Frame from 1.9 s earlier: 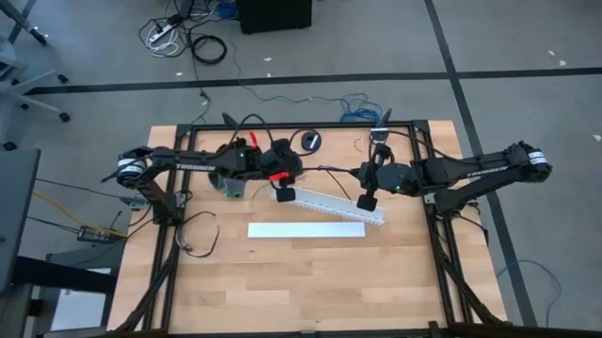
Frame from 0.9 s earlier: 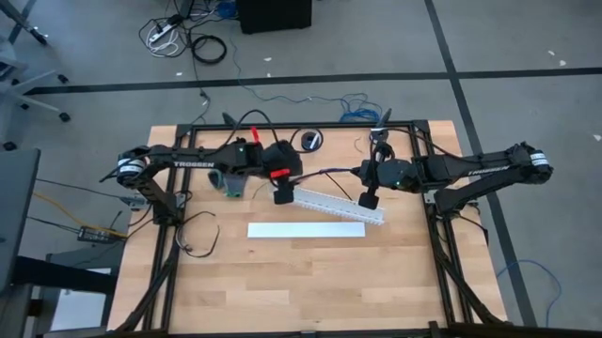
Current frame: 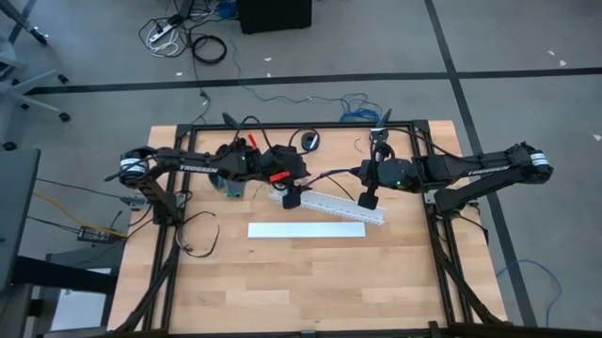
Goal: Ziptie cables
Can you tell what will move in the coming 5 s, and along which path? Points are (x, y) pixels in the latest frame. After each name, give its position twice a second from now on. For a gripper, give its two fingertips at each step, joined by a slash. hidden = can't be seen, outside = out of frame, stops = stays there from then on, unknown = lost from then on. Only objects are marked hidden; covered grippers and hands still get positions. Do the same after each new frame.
bundle of thin wires: (320, 176) (321, 176) (320, 170) (319, 169) (316, 166) (307, 168) (297, 171) (304, 185) (306, 191) stops
black zip tie: (340, 186) (340, 186) (340, 184) (341, 185) (332, 183) (315, 180) (298, 177) (306, 179) (308, 183) stops
robot's left gripper: (310, 176)/(311, 188) (313, 175)/(315, 187) (314, 178)/(314, 179) (303, 170)/(303, 170) (294, 159)/(294, 159) (276, 144)/(276, 144) (262, 160)/(262, 160) (278, 176)/(278, 176) (285, 183)/(285, 183) stops
robot's right gripper: (351, 170)/(351, 170) (350, 169)/(350, 169) (350, 168)/(350, 167) (355, 170)/(355, 169) (352, 171)/(352, 171) (328, 168)/(328, 168) (316, 175)/(316, 175) (332, 190)/(332, 190) (341, 202)/(341, 201) (335, 207)/(335, 207) (335, 206)/(335, 205)

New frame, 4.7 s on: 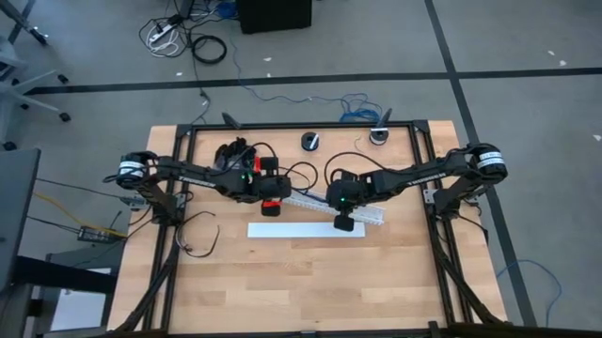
black zip tie: (308, 186) (308, 186) (305, 182) (303, 178) (298, 173) (299, 170) (299, 169) (298, 169) (299, 169) stops
robot's left gripper: (281, 182)/(281, 182) (281, 182)/(281, 182) (280, 181)/(280, 181) (278, 179)/(278, 179) (271, 174)/(271, 174) (271, 180)/(271, 180) (272, 183)/(272, 185) (269, 181)/(269, 188) (268, 179)/(268, 186) (261, 182)/(261, 189) (250, 175)/(251, 181)
robot's right gripper: (335, 206)/(335, 206) (335, 206)/(335, 205) (334, 206)/(334, 205) (328, 203)/(328, 202) (321, 197)/(321, 197) (320, 202)/(321, 201) (320, 203)/(320, 202) (321, 203)/(321, 202) (325, 200)/(325, 199) (328, 201)/(328, 200) (330, 202)/(330, 201)

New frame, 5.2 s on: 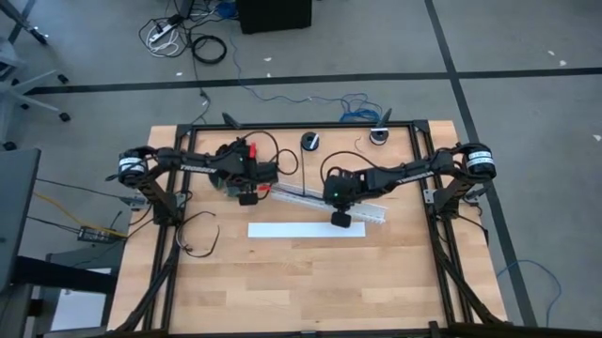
robot's left gripper: (248, 172)/(249, 178) (247, 168)/(247, 174) (244, 168)/(244, 175) (248, 161)/(250, 168) (262, 172)/(263, 178) (273, 196)/(274, 203) (279, 217)/(279, 224) (271, 199)/(271, 206) (267, 190)/(268, 197) stops
robot's right gripper: (332, 203)/(332, 202) (337, 201)/(337, 201) (338, 202)/(338, 201) (341, 202)/(341, 201) (342, 202)/(342, 202) (342, 199)/(342, 199) (341, 199)/(341, 199) (339, 200)/(340, 200) (341, 201)/(341, 201) (345, 201)/(345, 200) (350, 200)/(350, 200)

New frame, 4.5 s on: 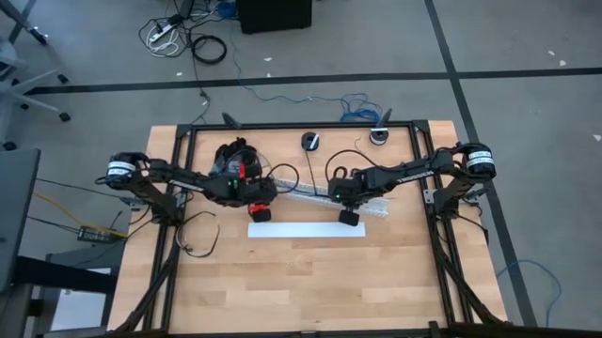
robot's left gripper: (270, 187)/(271, 194) (267, 186)/(269, 193) (247, 184)/(249, 190) (248, 171)/(251, 178) (273, 165)/(274, 172) (289, 161)/(289, 167) (285, 166)/(285, 172) (279, 170)/(279, 176) (283, 164)/(282, 170) (283, 169)/(282, 174) (283, 173)/(282, 178)

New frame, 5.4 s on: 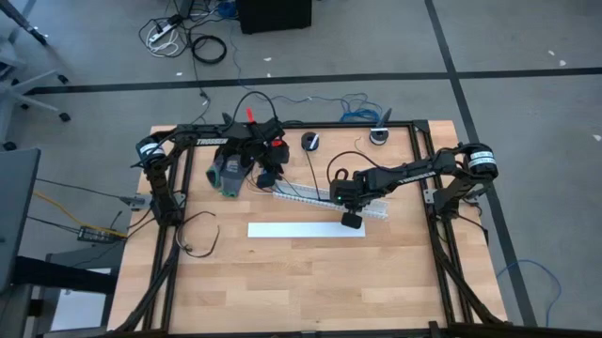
robot's left gripper: (283, 174)/(282, 179) (283, 176)/(283, 177) (285, 168)/(285, 171) (281, 159)/(281, 166) (283, 173)/(282, 179) (280, 171)/(279, 175) (286, 167)/(286, 171) (281, 176)/(280, 179) (282, 173)/(282, 176) (279, 178)/(279, 180) (278, 174)/(278, 175)

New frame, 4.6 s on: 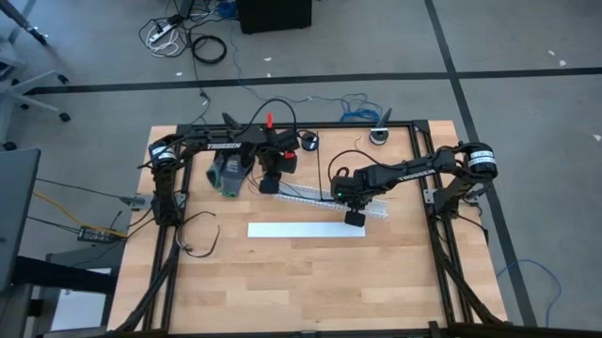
bundle of thin wires: (305, 197) (305, 197) (305, 198) (306, 198) (300, 202) (296, 204) (293, 205) stops
black zip tie: (319, 169) (319, 169) (320, 169) (321, 169) (318, 173) (314, 174) (310, 176) stops
white slotted cable duct: (331, 200) (331, 200) (331, 200) (331, 200) (326, 204) (323, 206) stops
robot's left gripper: (279, 178)/(278, 180) (277, 175)/(277, 175) (274, 178)/(274, 178) (277, 176)/(277, 176) (272, 168)/(272, 169) (275, 174)/(275, 178) (273, 177)/(273, 181) stops
robot's right gripper: (351, 203)/(352, 203) (352, 202)/(352, 202) (353, 203)/(353, 202) (353, 205)/(353, 205) (345, 211)/(345, 210) (341, 213)/(342, 212) (338, 214)/(338, 214) stops

